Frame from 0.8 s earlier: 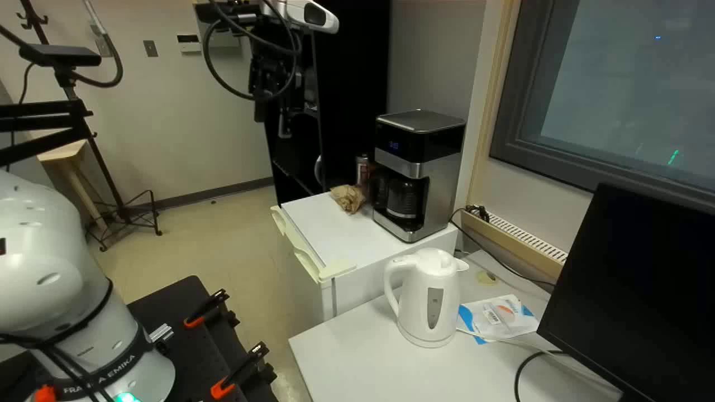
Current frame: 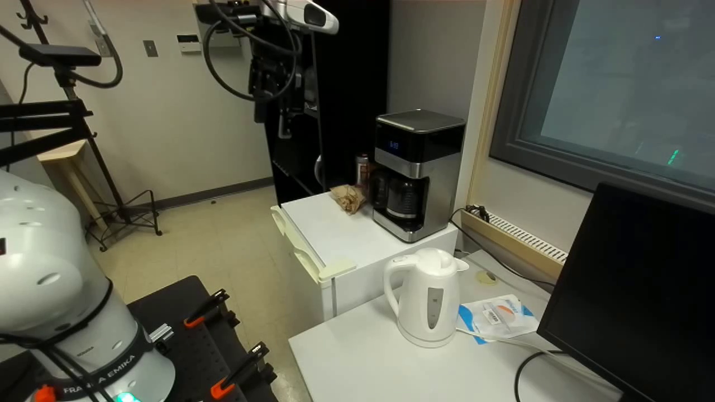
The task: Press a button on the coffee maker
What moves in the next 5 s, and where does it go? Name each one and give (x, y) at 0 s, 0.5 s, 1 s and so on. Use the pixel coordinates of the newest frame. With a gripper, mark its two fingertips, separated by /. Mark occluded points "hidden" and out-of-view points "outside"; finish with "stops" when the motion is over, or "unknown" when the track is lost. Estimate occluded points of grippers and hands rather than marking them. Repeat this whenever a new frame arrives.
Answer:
gripper: (286, 138)/(263, 125) (305, 153)/(279, 142) (317, 165)/(295, 161) (323, 165)/(317, 166) (335, 172)/(334, 172) (351, 158)/(351, 158) (358, 158)/(358, 159) (367, 163)/(367, 163) (371, 160)/(371, 160) stops

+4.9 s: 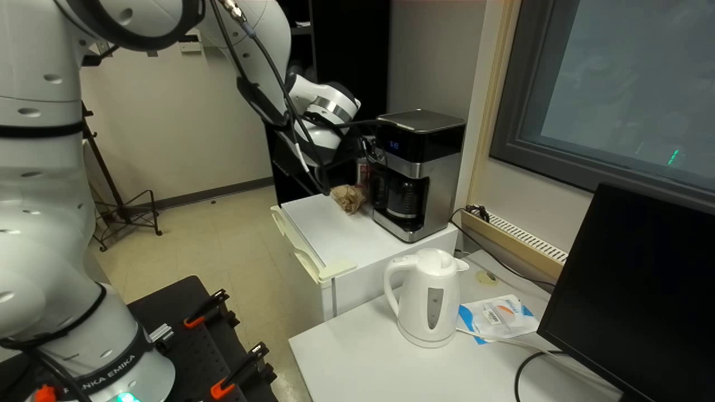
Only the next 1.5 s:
gripper: (374, 160)/(374, 160) (376, 159)/(375, 159) (374, 165)/(373, 165) (344, 199)/(343, 199)

